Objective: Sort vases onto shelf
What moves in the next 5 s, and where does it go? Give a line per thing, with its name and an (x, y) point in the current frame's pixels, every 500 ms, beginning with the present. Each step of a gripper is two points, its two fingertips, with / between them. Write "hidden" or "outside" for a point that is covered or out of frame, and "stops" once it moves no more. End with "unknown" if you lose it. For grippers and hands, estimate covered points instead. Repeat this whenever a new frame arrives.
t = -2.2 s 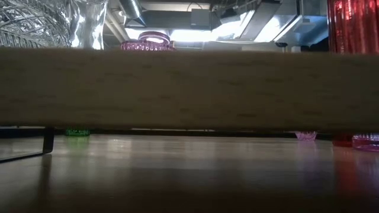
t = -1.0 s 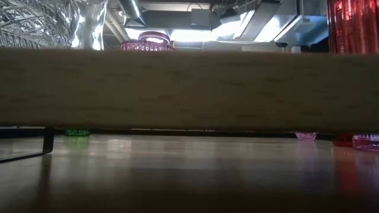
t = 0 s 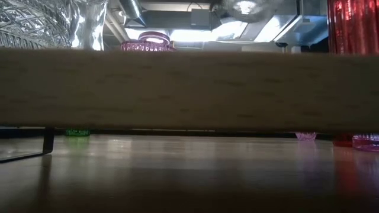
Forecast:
clear ribbed glass vase: (248, 2) (285, 39) (268, 40) (265, 47) (264, 52) (261, 55) (258, 58) (245, 52) (232, 46) (219, 40) (204, 34)
right gripper: outside (269, 2)/(297, 2) (251, 1)/(282, 1) (246, 6)/(279, 6) (243, 15)/(281, 17) (239, 26)/(284, 32) (236, 37)/(288, 46) (224, 26)/(272, 34) (212, 16)/(257, 22) (202, 6)/(243, 11) (193, 0)/(235, 4)

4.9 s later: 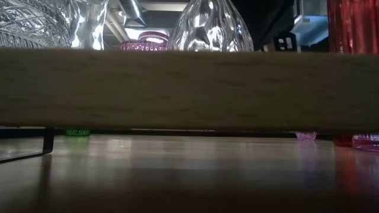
clear ribbed glass vase: (210, 36) (179, 28) (173, 27) (142, 23) (112, 20) (83, 20) (54, 20) (49, 20) stops
right gripper: (198, 0)/(238, 5) (172, 0)/(220, 0) (169, 0)/(216, 0) (147, 0)/(196, 3) (130, 0)/(181, 5) outside outside outside outside outside outside

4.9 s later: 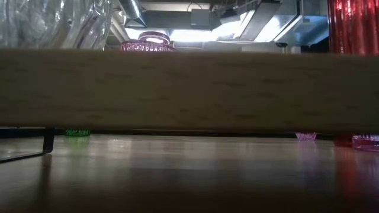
clear ribbed glass vase: (49, 20) (49, 20) (49, 20) (49, 20) (49, 20) (49, 20) (49, 20) (43, 20) (22, 20) (20, 20) (11, 20)

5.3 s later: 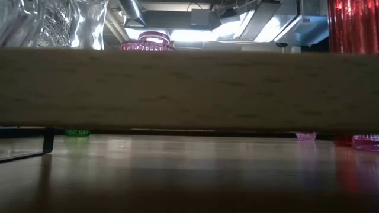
left gripper: outside outside outside outside outside outside outside outside outside (68, 56)/(98, 56) (68, 73)/(99, 73)

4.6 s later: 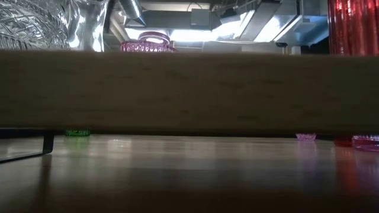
green glass vase: (79, 110) (79, 110) (79, 110) (79, 110) (78, 110) (76, 109) hidden (160, 4) (210, 14) (231, 14) (239, 2)
left gripper: (68, 56)/(98, 56) (68, 77)/(99, 77) (65, 86)/(96, 86) (68, 89)/(93, 89) (70, 90)/(89, 90) (72, 91)/(86, 91) (85, 54)/(100, 54) outside outside outside outside

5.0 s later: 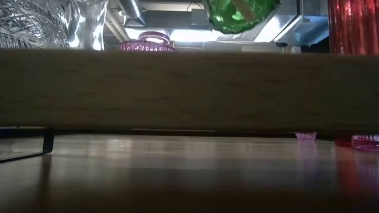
green glass vase: (239, 2) (236, 24) (247, 25) (252, 40) (246, 51) (255, 63) (258, 67) stops
left gripper: outside outside outside (224, 5)/(258, 0) (223, 20)/(246, 11) (218, 24)/(235, 21) outside outside outside outside outside
right gripper: outside outside outside outside outside outside outside outside outside (250, 21)/(259, 21) (249, 28)/(262, 29)

